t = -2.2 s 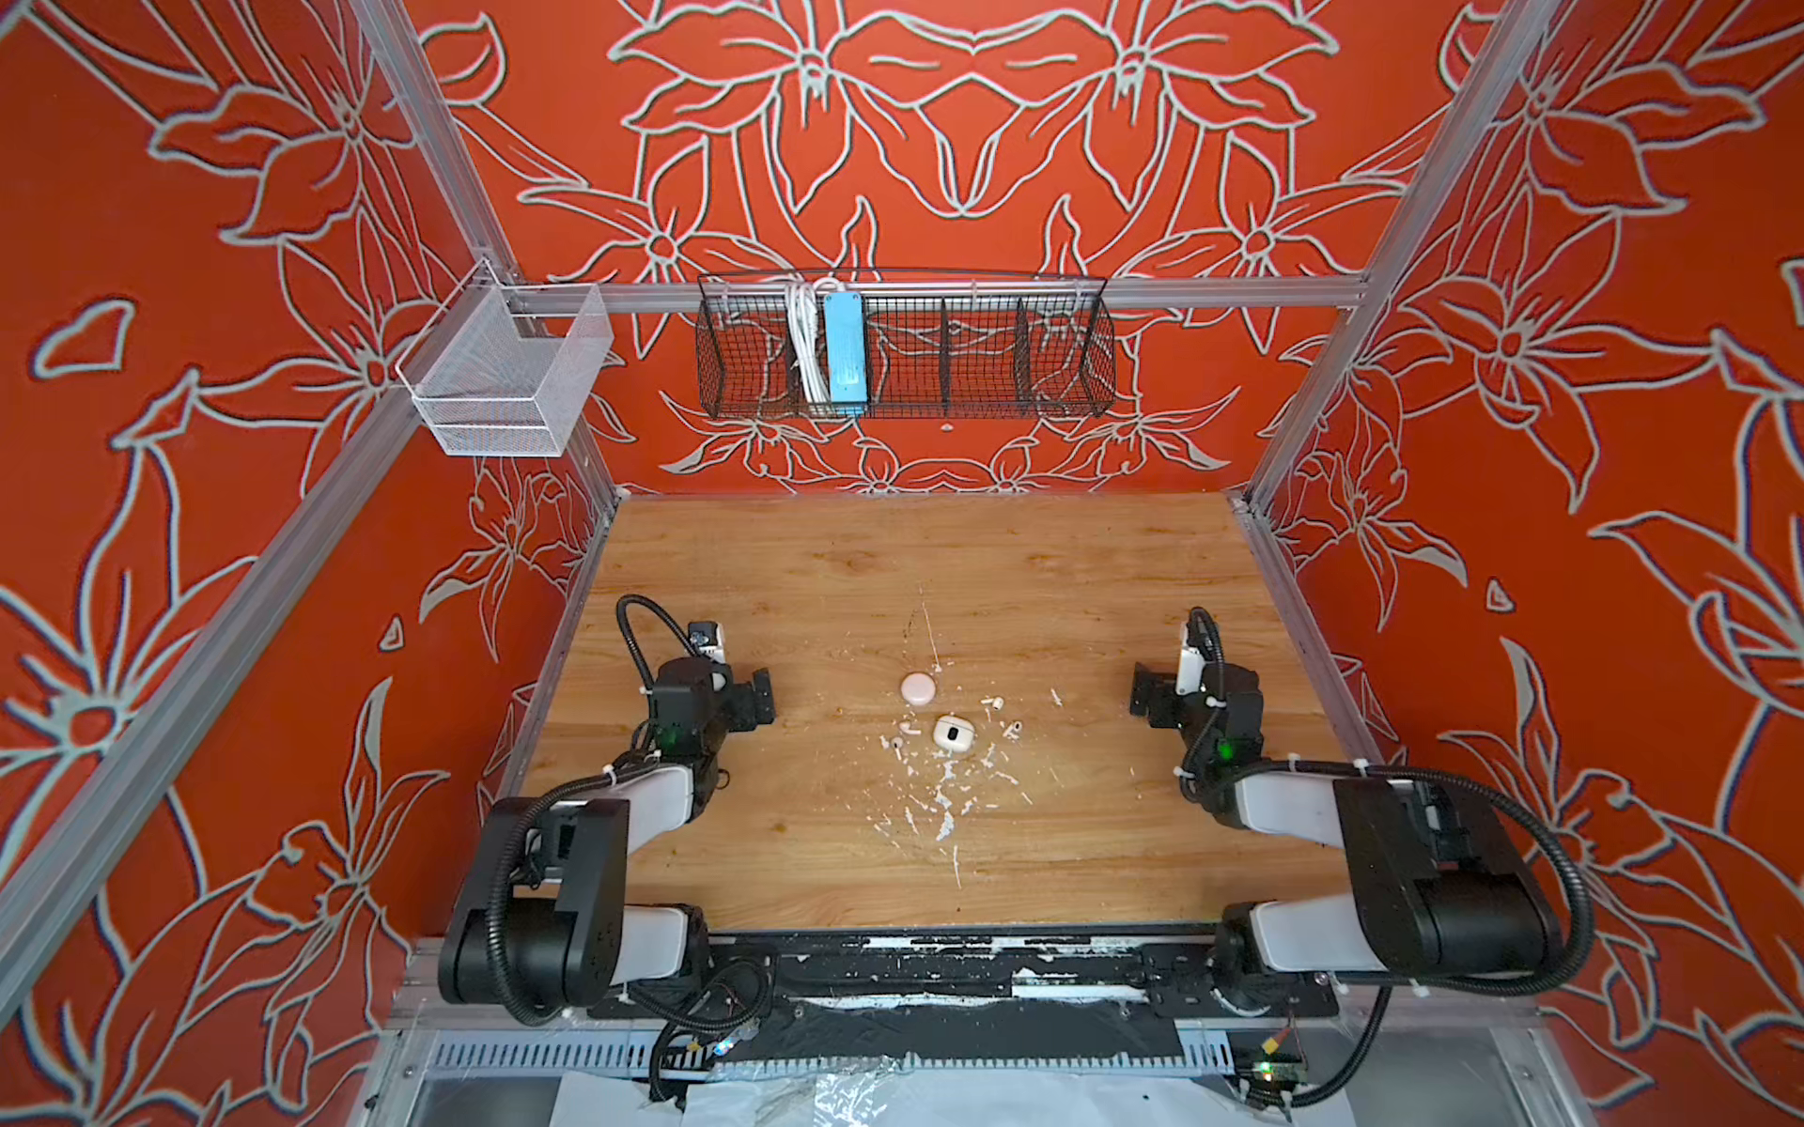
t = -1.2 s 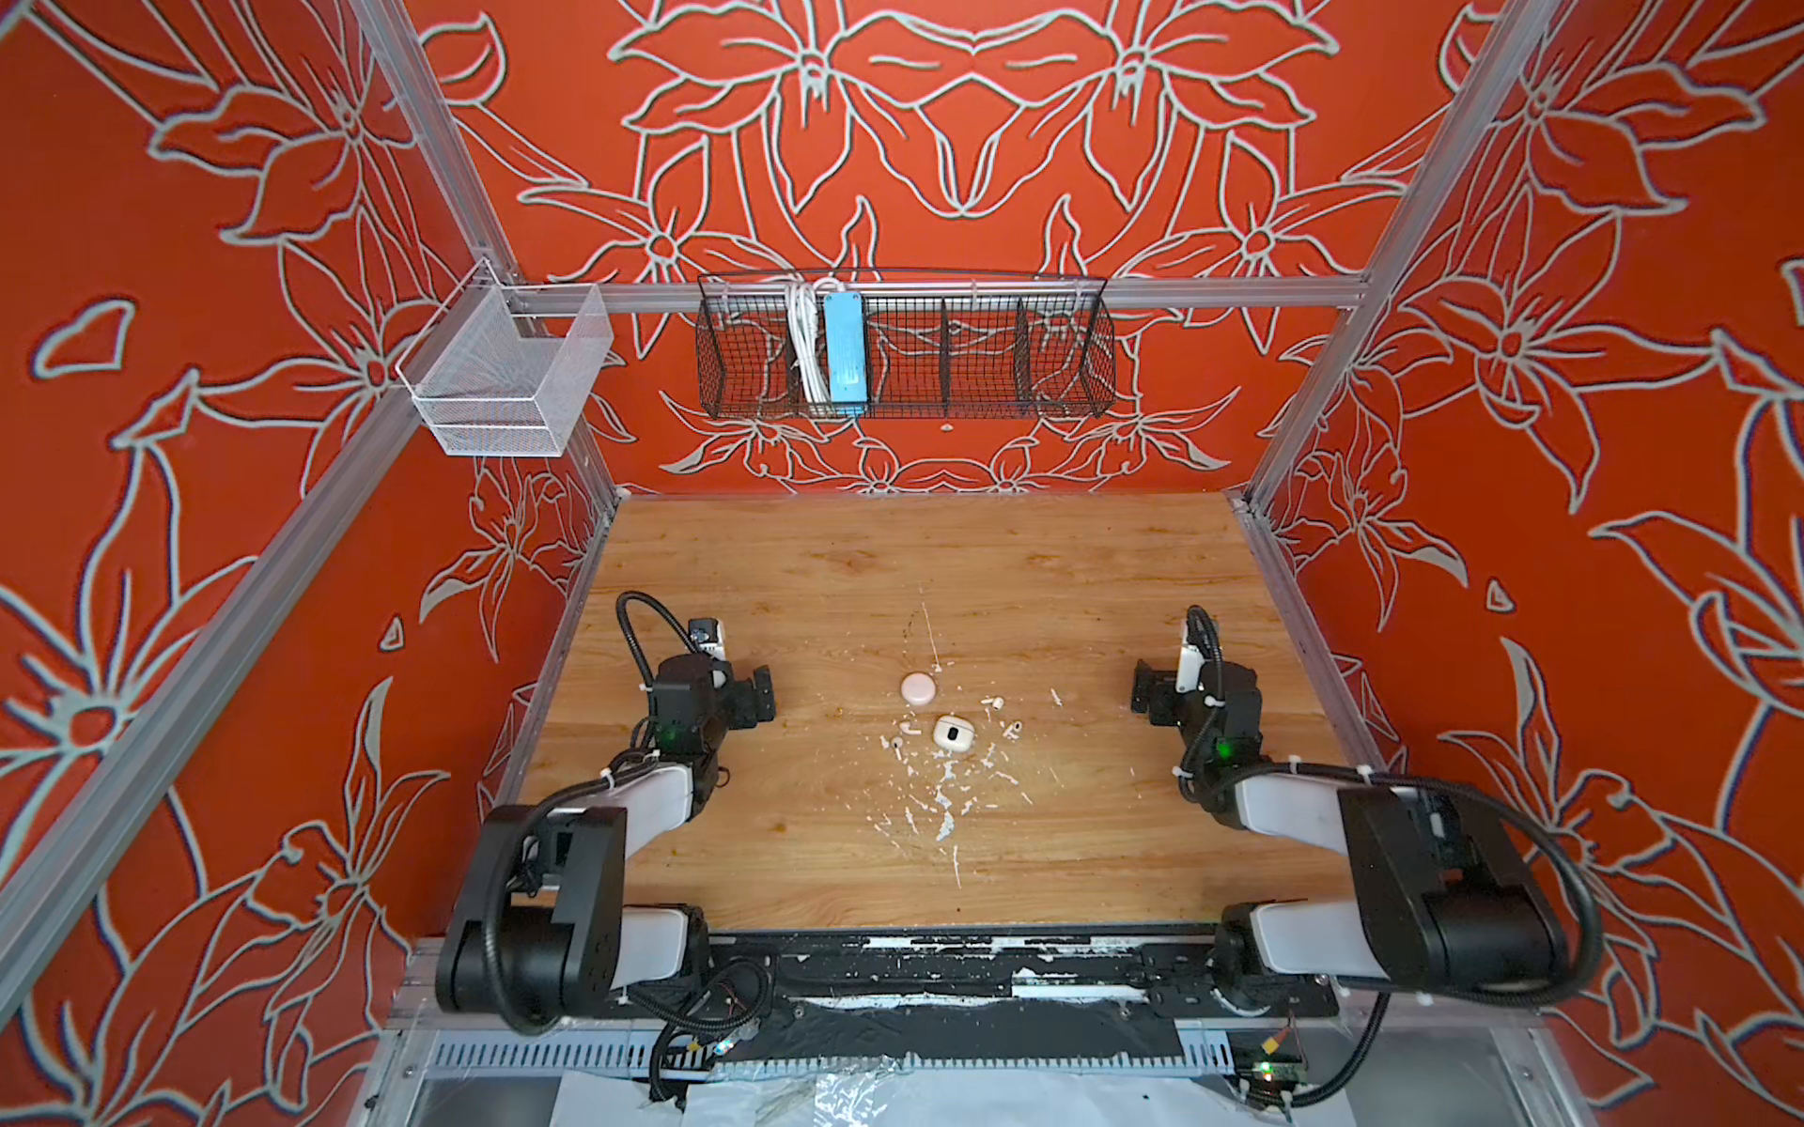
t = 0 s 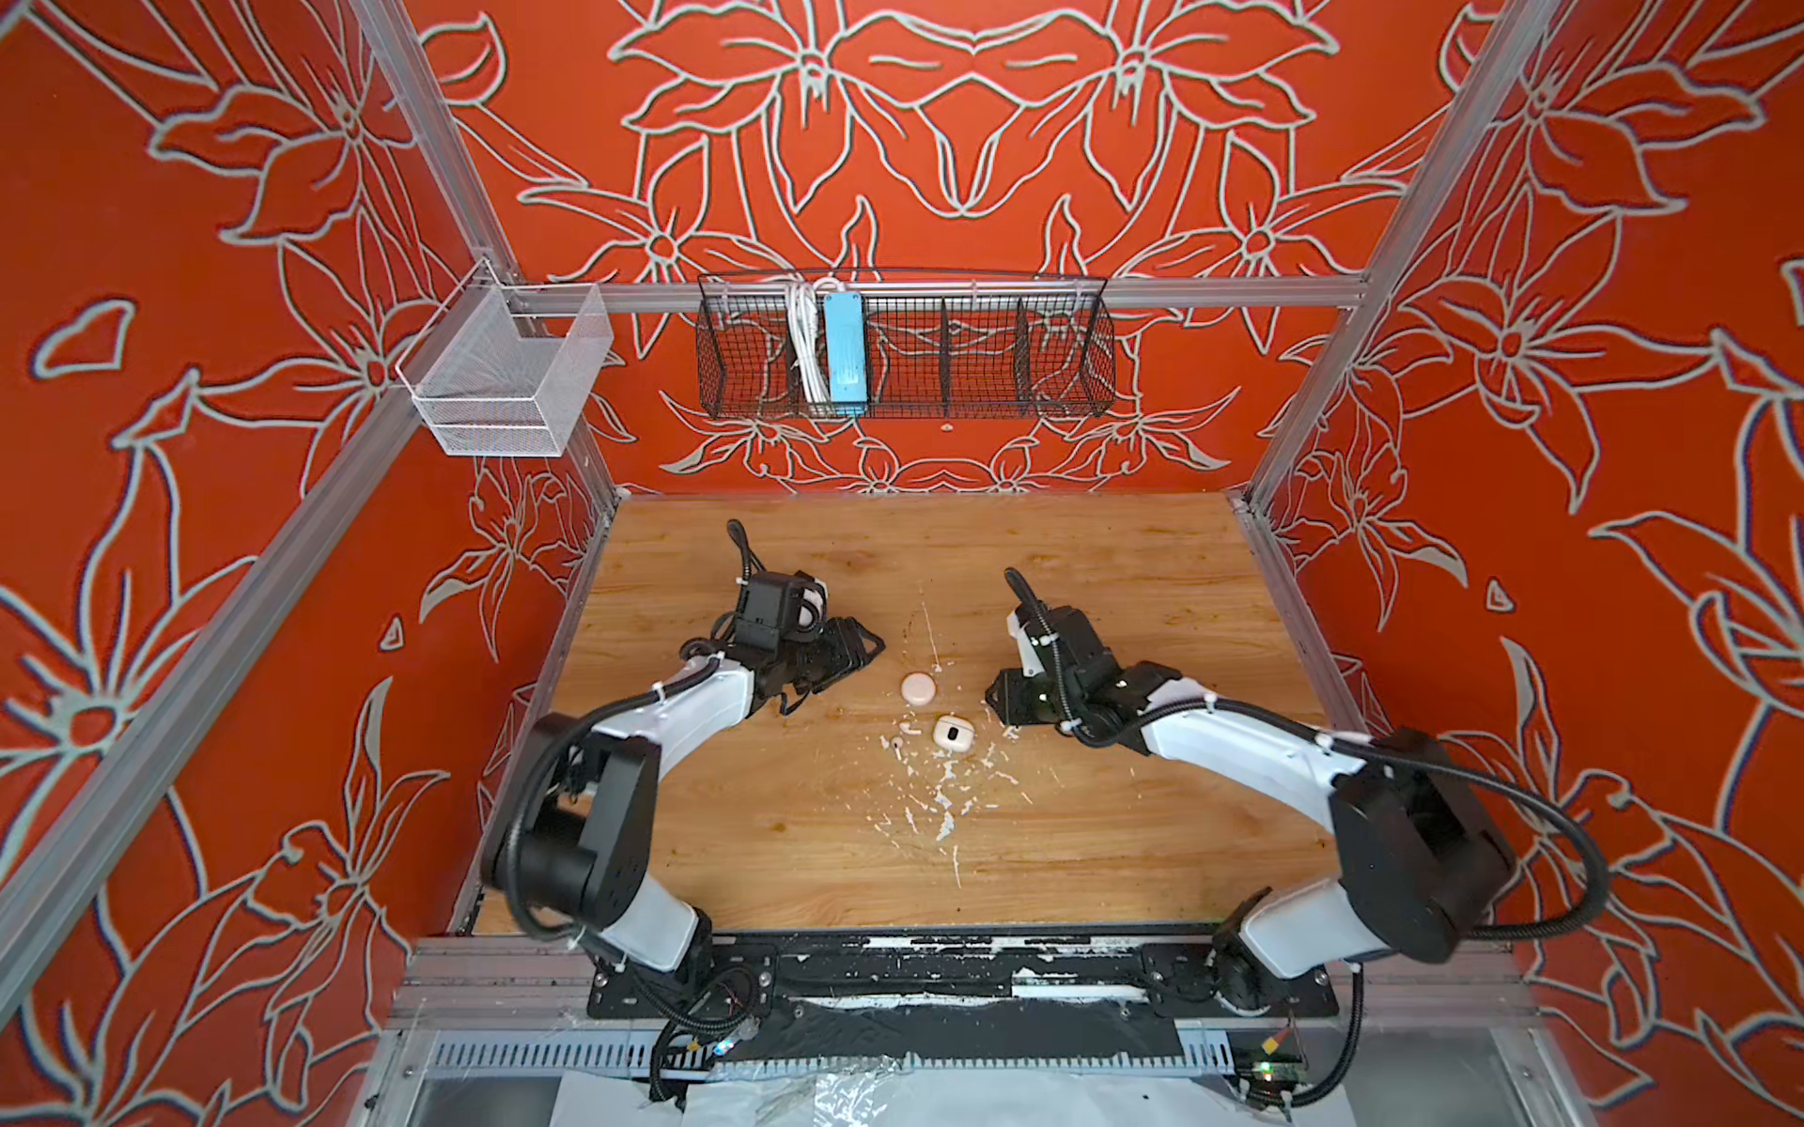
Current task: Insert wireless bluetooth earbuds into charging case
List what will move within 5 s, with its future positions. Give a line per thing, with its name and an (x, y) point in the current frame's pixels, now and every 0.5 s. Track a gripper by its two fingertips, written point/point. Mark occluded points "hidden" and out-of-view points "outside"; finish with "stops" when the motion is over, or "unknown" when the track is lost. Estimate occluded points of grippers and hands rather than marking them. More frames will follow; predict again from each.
robot's left gripper: (852, 661)/(880, 644) (860, 677)/(887, 662) (875, 681)/(896, 668) (875, 687)/(897, 672) (880, 686)/(902, 671) (885, 688)/(906, 674) (887, 689)/(907, 675) (889, 688)/(908, 674) (893, 687)/(911, 674) stops
robot's right gripper: (984, 691)/(1001, 692) (953, 690)/(960, 692) (935, 703)/(942, 704) (925, 695)/(932, 696) (920, 685)/(926, 687) stops

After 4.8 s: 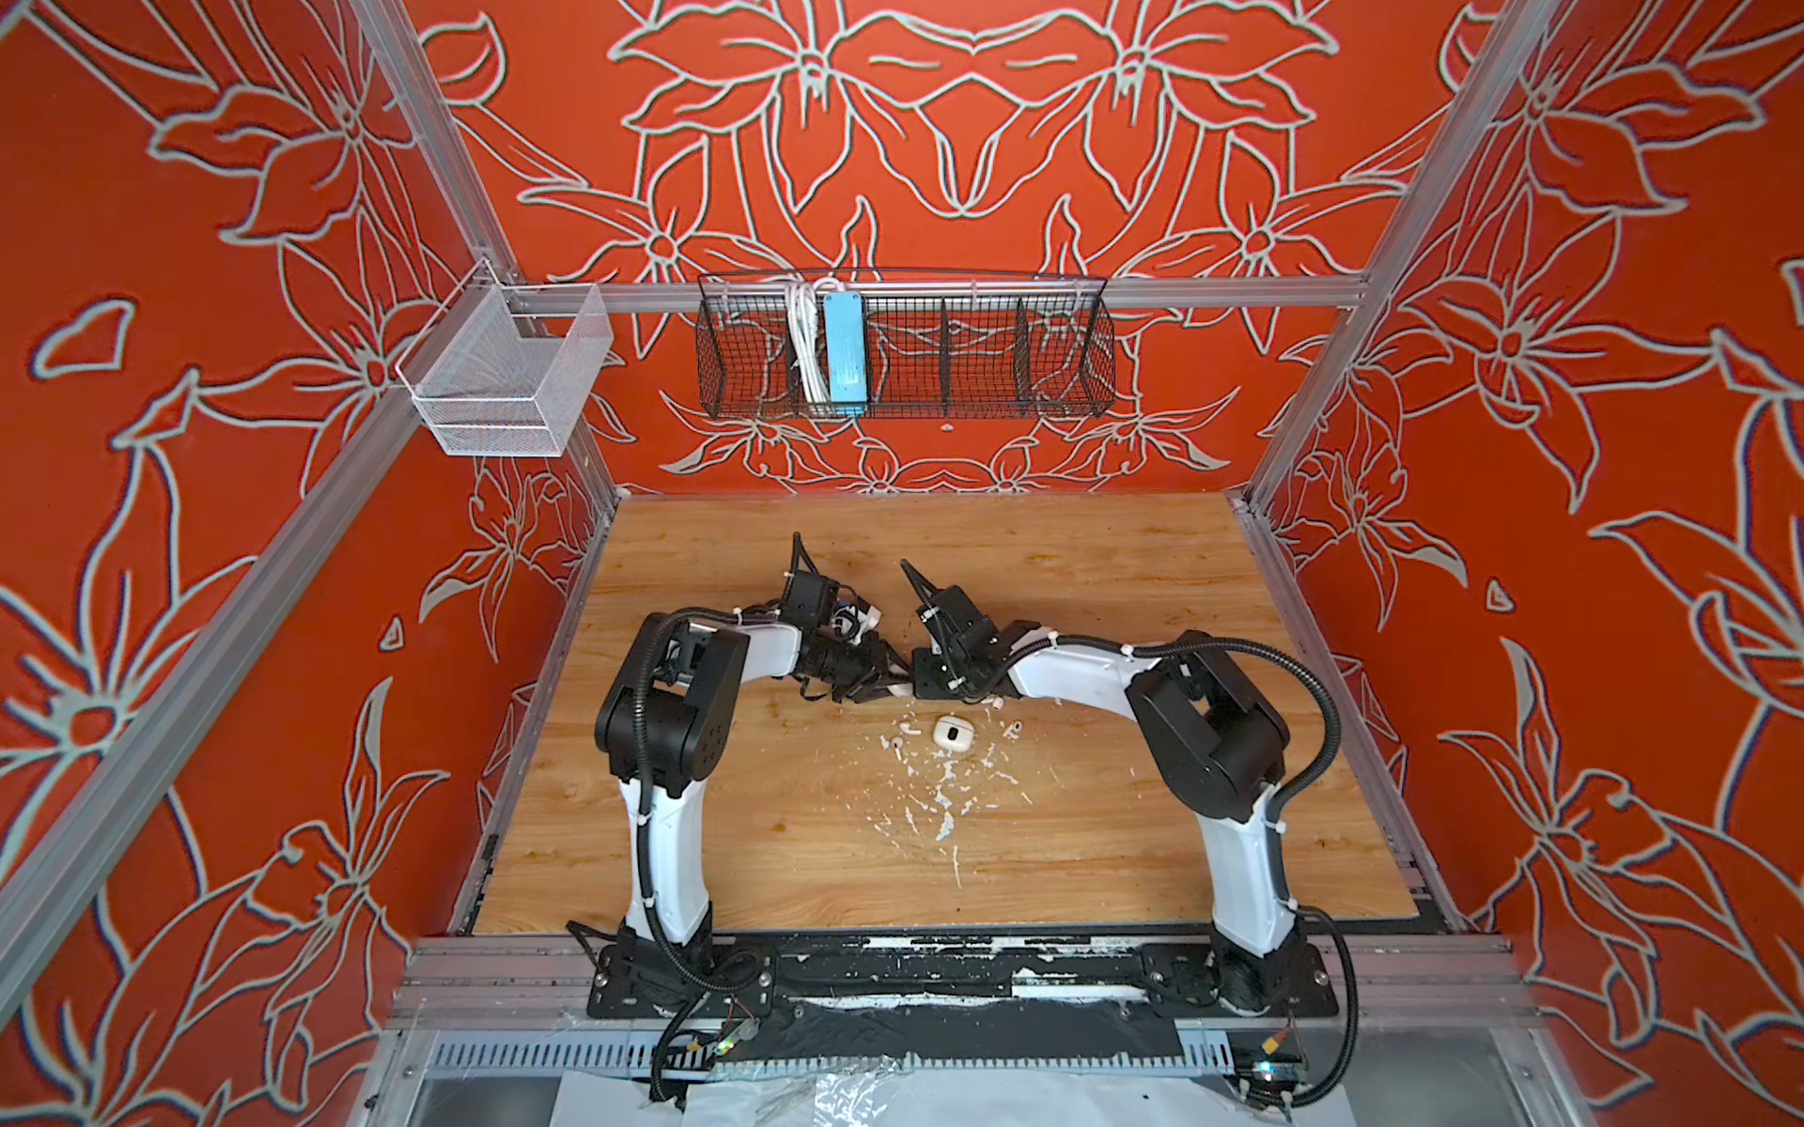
pink round charging case: (896, 685) (899, 679) (919, 705) (933, 732) (937, 754) (933, 759) stops
robot's left gripper: (902, 687)/(916, 677) (908, 685)/(915, 681) (932, 696)/(937, 704) (942, 744)/(945, 759) (951, 752)/(953, 768) (949, 762)/(950, 777) (957, 776)/(957, 792) (953, 771)/(953, 787) (949, 772)/(950, 789) (944, 780)/(945, 797) (943, 757)/(946, 795)
robot's right gripper: (911, 680)/(918, 681) (930, 692)/(940, 693) (993, 659)/(1017, 652) (989, 734)/(999, 703) (950, 776)/(953, 751) (947, 772)/(949, 756) (926, 776)/(927, 756) (932, 776)/(935, 755) (933, 777)/(935, 757) (928, 784)/(929, 768) (930, 769)/(933, 756)

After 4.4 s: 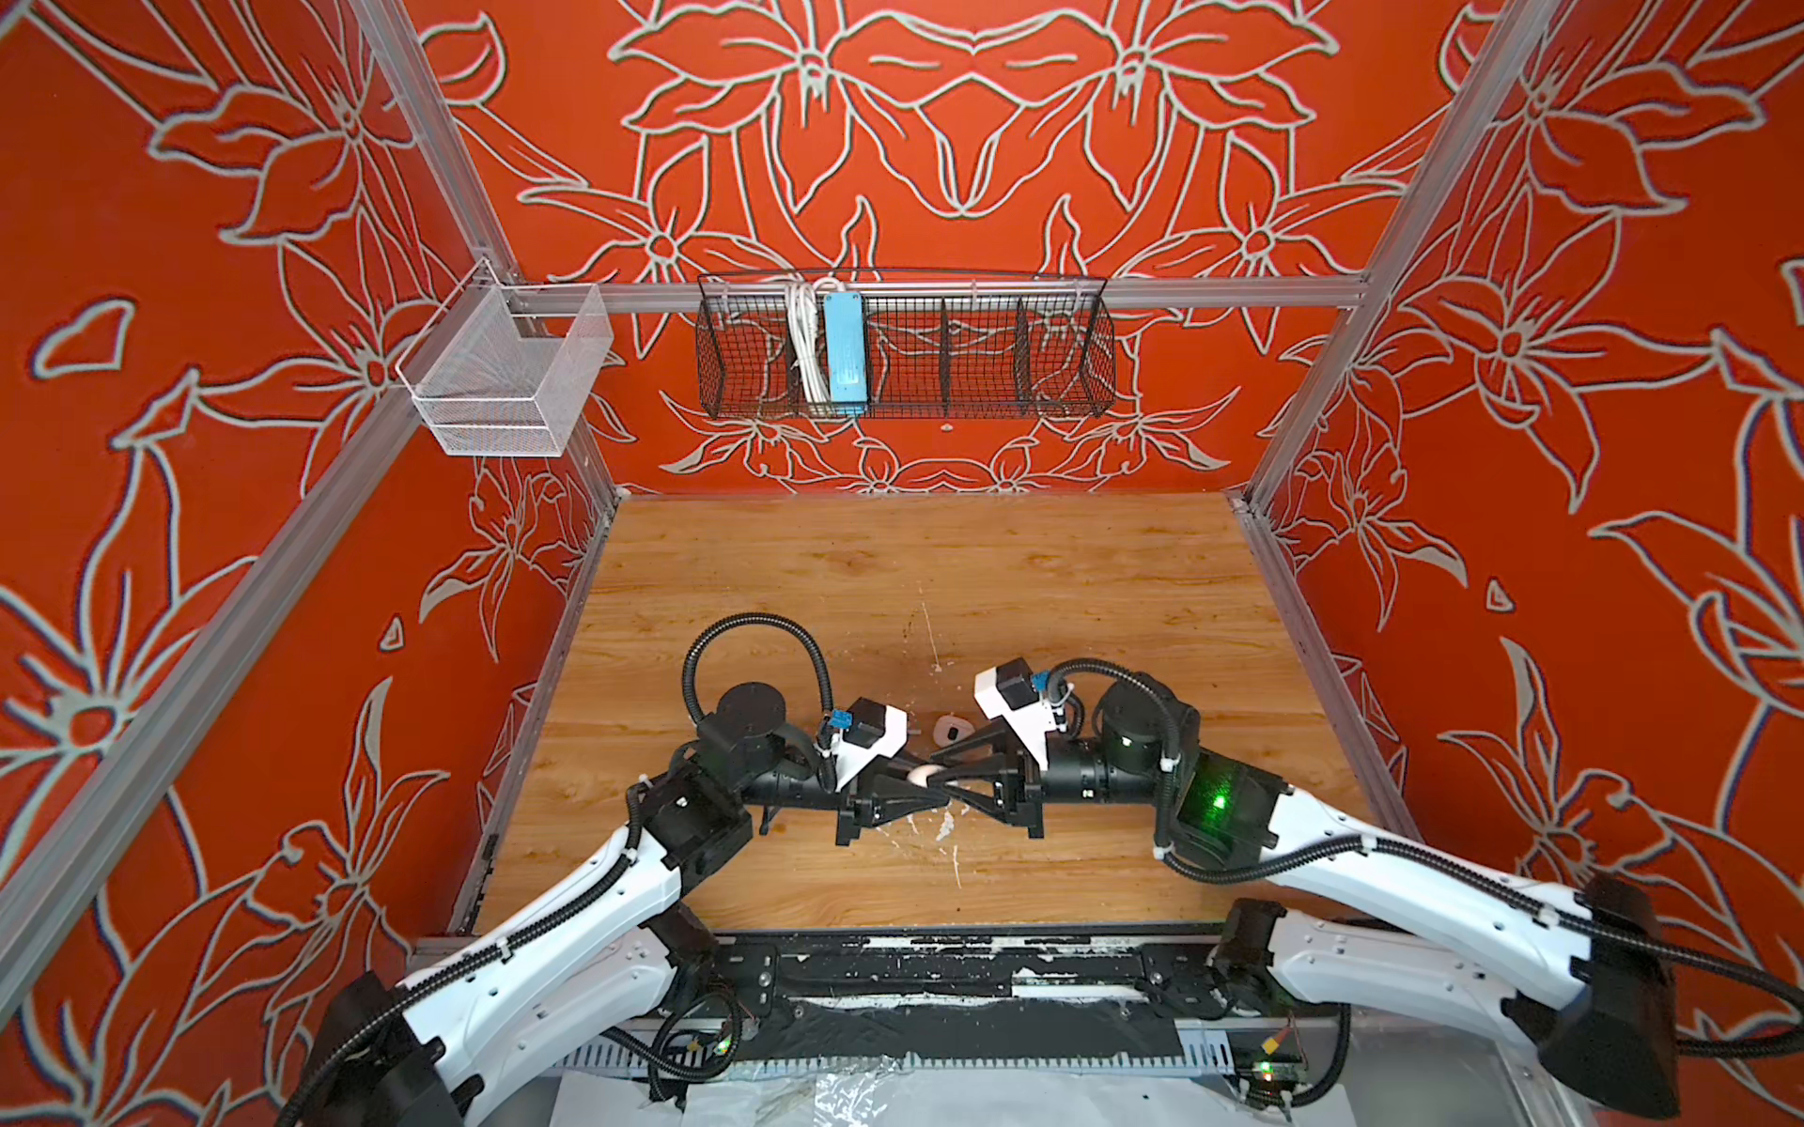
robot's right gripper: (929, 782)/(930, 765) (930, 771)/(933, 758) (931, 752)/(934, 740) (940, 747)/(943, 734) (950, 735)/(951, 729) (960, 764)/(969, 722) (952, 771)/(964, 733) (954, 745)/(969, 717) (948, 736)/(964, 711) (941, 753)/(949, 730) (939, 750)/(943, 739)

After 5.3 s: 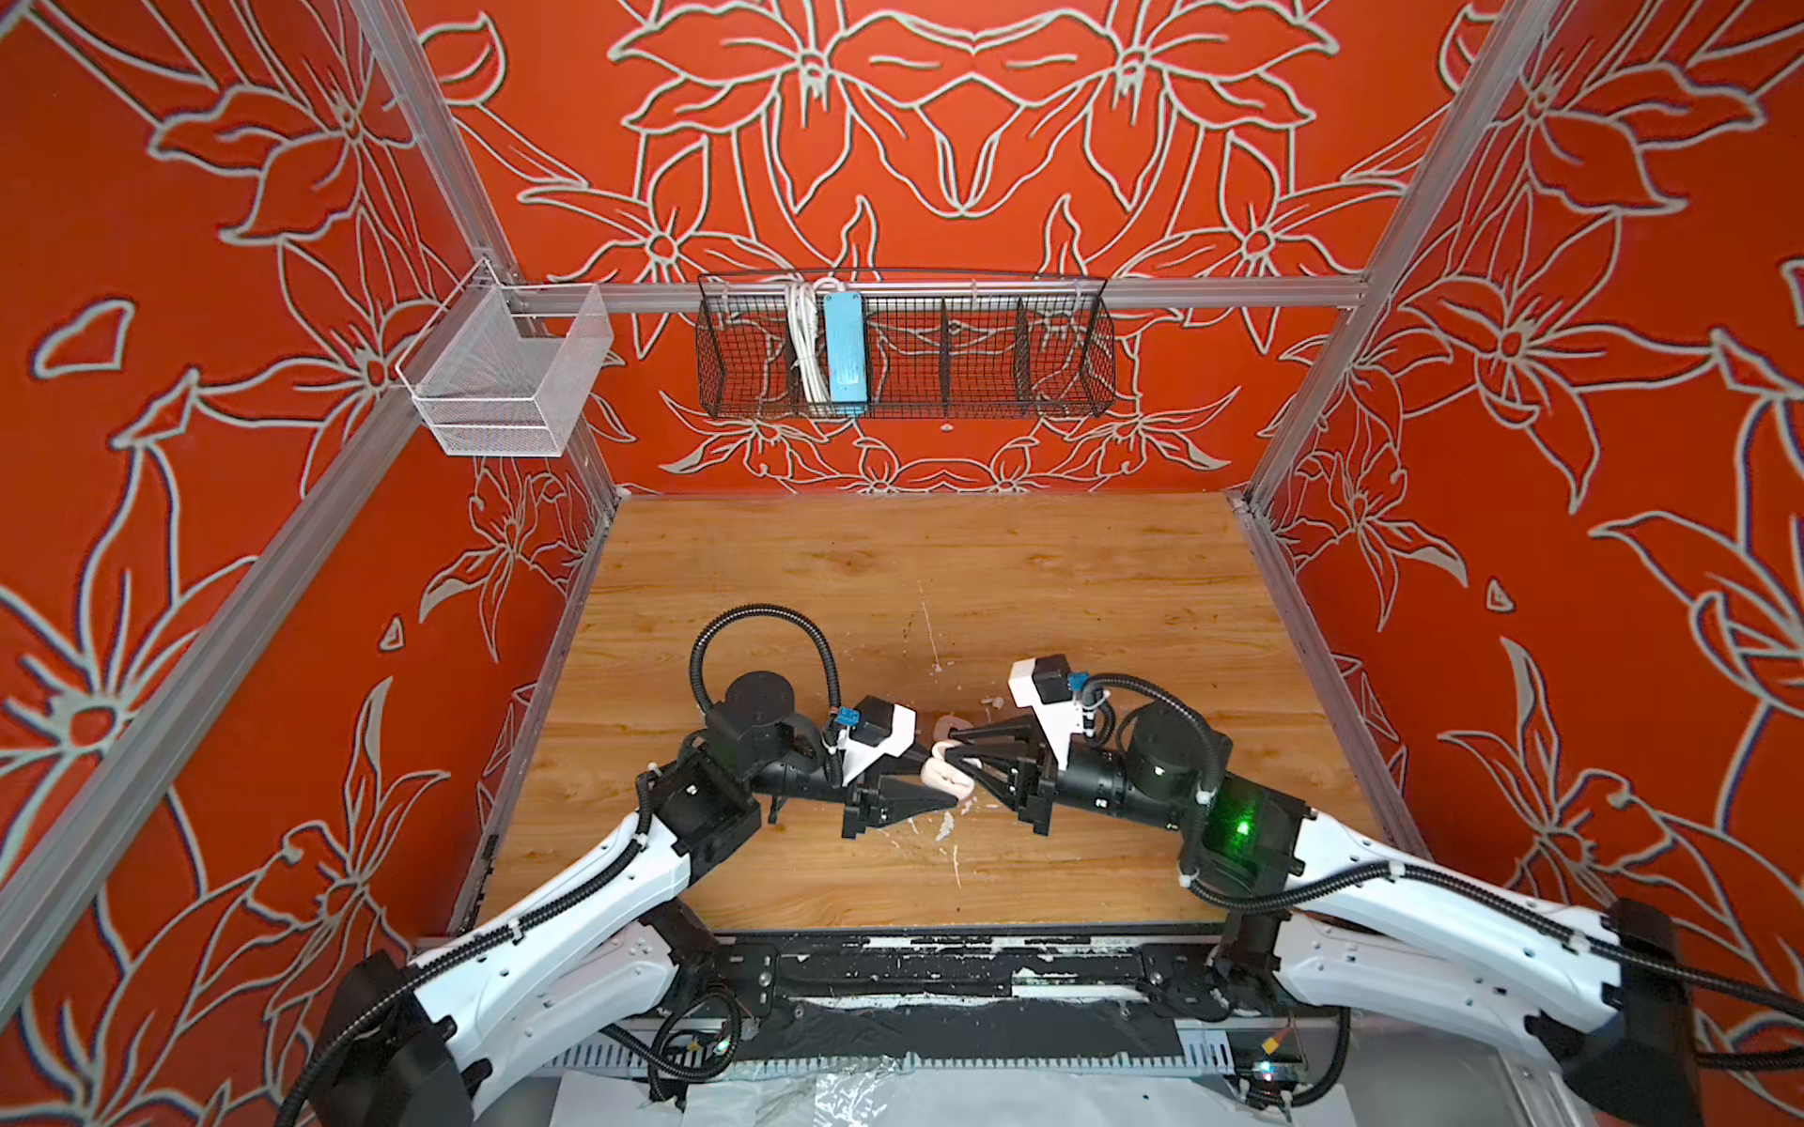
pink round charging case: (947, 775) (949, 775) (935, 704) (916, 656) (895, 653) (838, 659) (799, 659) (790, 653) stops
robot's left gripper: (955, 771)/(954, 800) (956, 775)/(955, 794) (943, 720)/(949, 735) (922, 671)/(932, 681) (893, 662)/(904, 668) (839, 677)/(851, 681) (800, 665)/(812, 667) stops
robot's right gripper: (949, 748)/(953, 738) (951, 748)/(954, 738) (974, 737)/(995, 706) (1030, 721)/(1063, 713) (949, 727)/(972, 715) (889, 721)/(908, 709) (867, 735)/(884, 725) (874, 751)/(892, 741) stops

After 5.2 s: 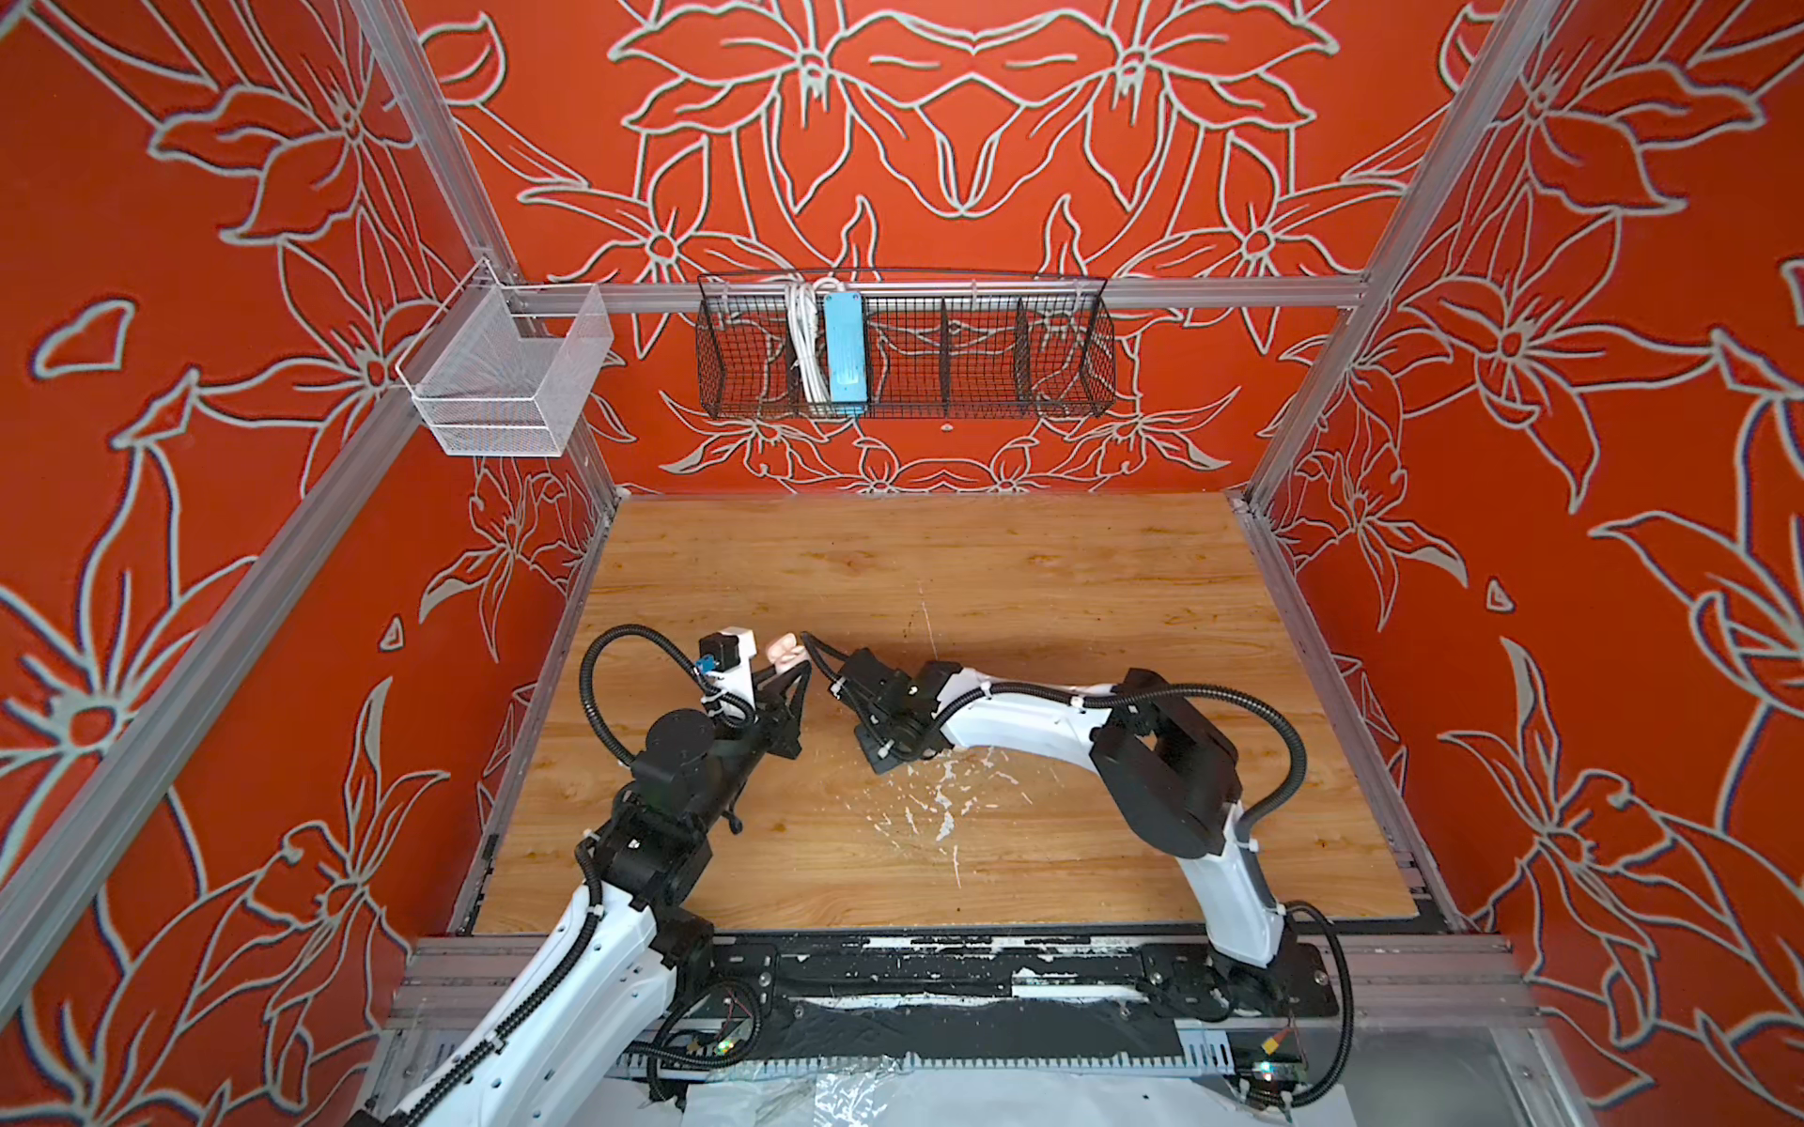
pink round charging case: (786, 651) (788, 653) (789, 654) (787, 654) (786, 654) (786, 652) (786, 651) (786, 651) (786, 651) (789, 654) (840, 665)
robot's left gripper: (792, 662)/(805, 664) (794, 664)/(806, 666) (793, 663)/(806, 665) (794, 663)/(806, 666) (793, 663)/(805, 665) (792, 662)/(804, 665) (791, 662)/(804, 665) (791, 662)/(804, 665) (791, 662)/(804, 665) (794, 663)/(806, 666) (846, 675)/(857, 682)
robot's right gripper: (874, 744)/(890, 736) (875, 742)/(892, 735) (884, 760)/(901, 753) (883, 758)/(902, 749) (880, 748)/(898, 739) (880, 746)/(895, 739) (880, 744)/(894, 737) (878, 743)/(893, 735) (879, 742)/(889, 738) (899, 748)/(907, 744) (936, 689)/(945, 687)

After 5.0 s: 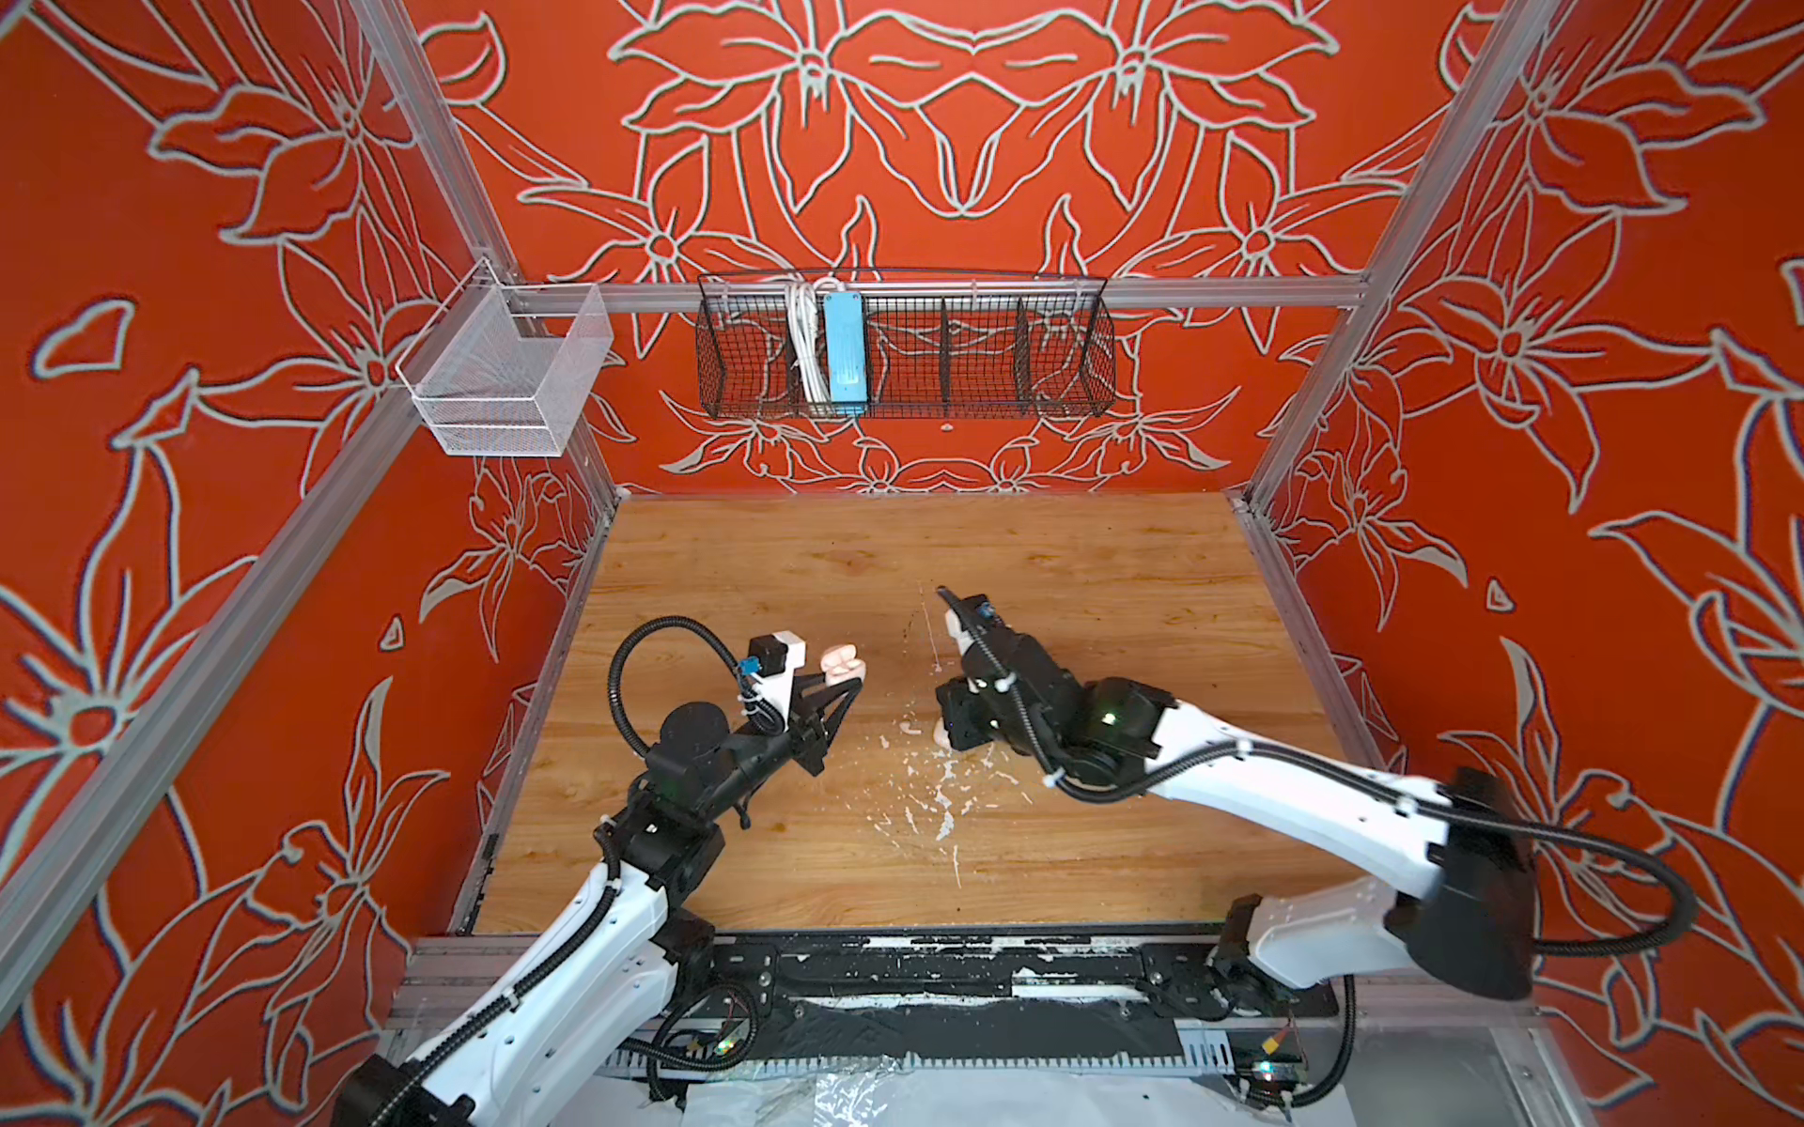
pink round charging case: (840, 665) (874, 699) (873, 733) (867, 740) (861, 737) (857, 733) (854, 733) (854, 733) (856, 735) (855, 735) (852, 713)
small pale pink earbud: hidden hidden (935, 681) (917, 710) (892, 721) (868, 727) (860, 727) (857, 730) (859, 732) (858, 734) (855, 713)
robot's left gripper: (846, 675)/(857, 682) (878, 707)/(886, 719) (880, 737)/(887, 753) (872, 741)/(880, 757) (867, 732)/(876, 747) (865, 731)/(874, 745) (864, 731)/(873, 746) (863, 731)/(872, 746) (865, 735)/(874, 750) (862, 734)/(871, 749) (857, 715)/(867, 728)
robot's right gripper: (936, 689)/(945, 687) (961, 664)/(968, 663) (939, 680)/(945, 681) (926, 707)/(932, 708) (887, 713)/(895, 714) (870, 720)/(878, 721) (863, 719)/(870, 719) (858, 720)/(865, 720) (861, 725)/(869, 726) (860, 723)/(880, 724) (901, 705)/(935, 692)

